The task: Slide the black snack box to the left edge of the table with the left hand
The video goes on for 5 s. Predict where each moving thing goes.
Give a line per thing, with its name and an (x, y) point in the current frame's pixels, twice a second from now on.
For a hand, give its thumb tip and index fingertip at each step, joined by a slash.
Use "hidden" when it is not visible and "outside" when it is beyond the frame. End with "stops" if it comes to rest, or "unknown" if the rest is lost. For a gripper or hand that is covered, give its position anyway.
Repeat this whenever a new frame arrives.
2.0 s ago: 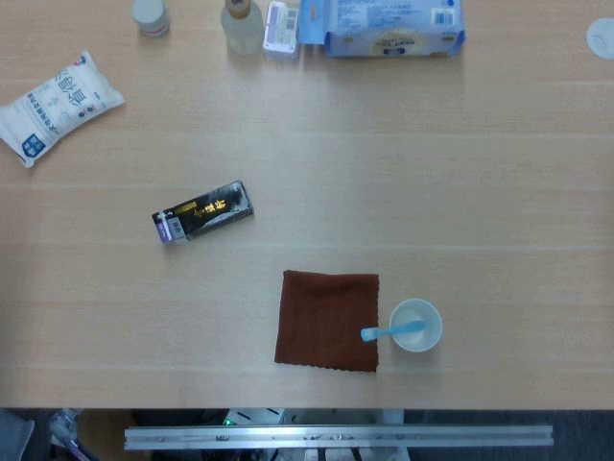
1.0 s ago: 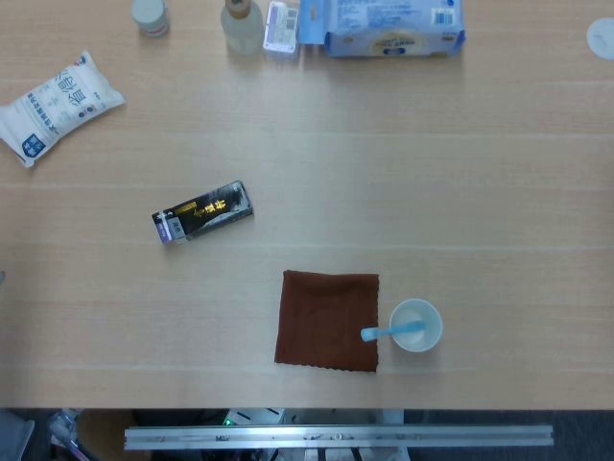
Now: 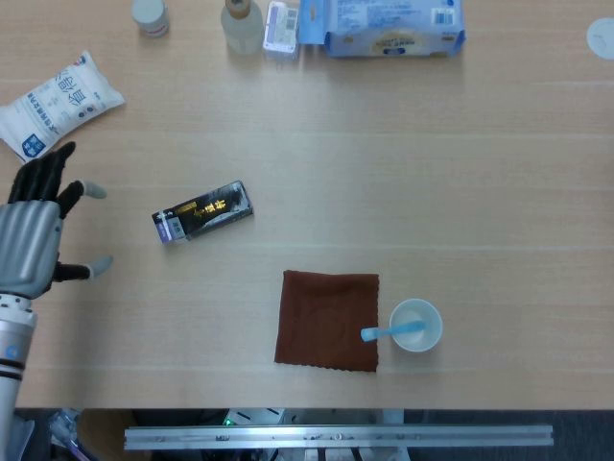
black snack box: (202, 211) (202, 211) (202, 211) (202, 211) (202, 211) (202, 211) (202, 211) (202, 211) (198, 213) (180, 219) (171, 223)
left robot hand: (111, 258)/(105, 195) (152, 257)/(153, 193) (172, 258)/(175, 199) (183, 251)/(185, 193) (196, 248)/(199, 191) (206, 245)/(210, 189) (205, 242)/(207, 190) (203, 241)/(202, 193) (197, 242)/(194, 198) (176, 247)/(172, 204) (138, 256)/(132, 215)

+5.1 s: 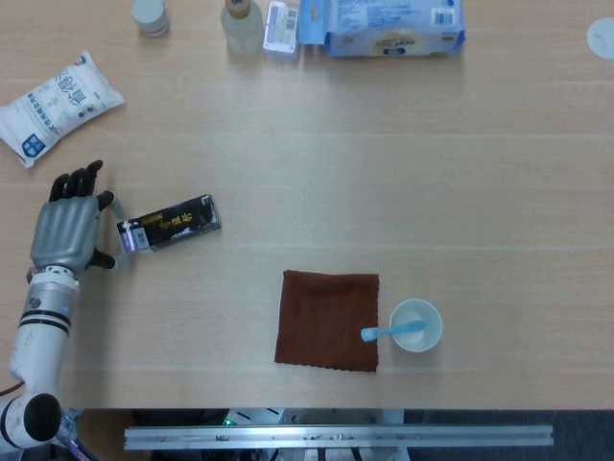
black snack box: (170, 224) (170, 224) (170, 224) (170, 224) (163, 223) (136, 227) (120, 230) stops
left robot hand: (129, 258)/(124, 217) (156, 247)/(154, 189) (168, 249)/(167, 191) (165, 246)/(161, 204) (157, 249)/(149, 208) (128, 253)/(120, 213) (118, 255)/(110, 197) (140, 252)/(135, 189) (156, 248)/(155, 198) (157, 247)/(155, 205) (155, 247)/(151, 208)

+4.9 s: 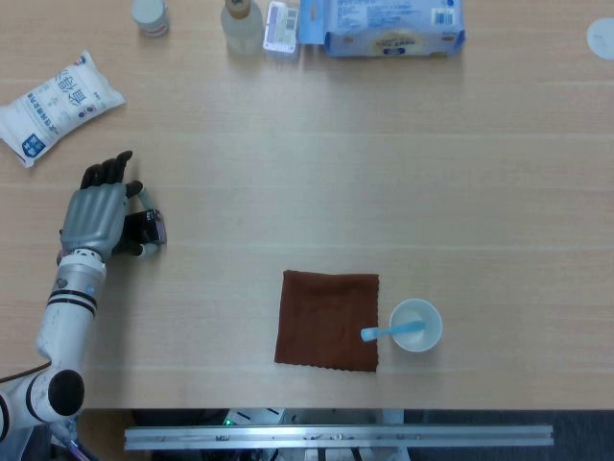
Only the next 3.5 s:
black snack box: (117, 233) (122, 230) (137, 203) (104, 174) (70, 197) (50, 255) (51, 272) (51, 272)
small dark bottle with red cap: hidden hidden (141, 207) (132, 182) (125, 168) stops
left robot hand: (156, 247)/(152, 208) (152, 246)/(148, 206) (139, 225)/(129, 182) (103, 196)/(84, 152) (79, 220)/(68, 176) (65, 277)/(63, 236) (89, 257)/(84, 186) (73, 213)/(60, 153)

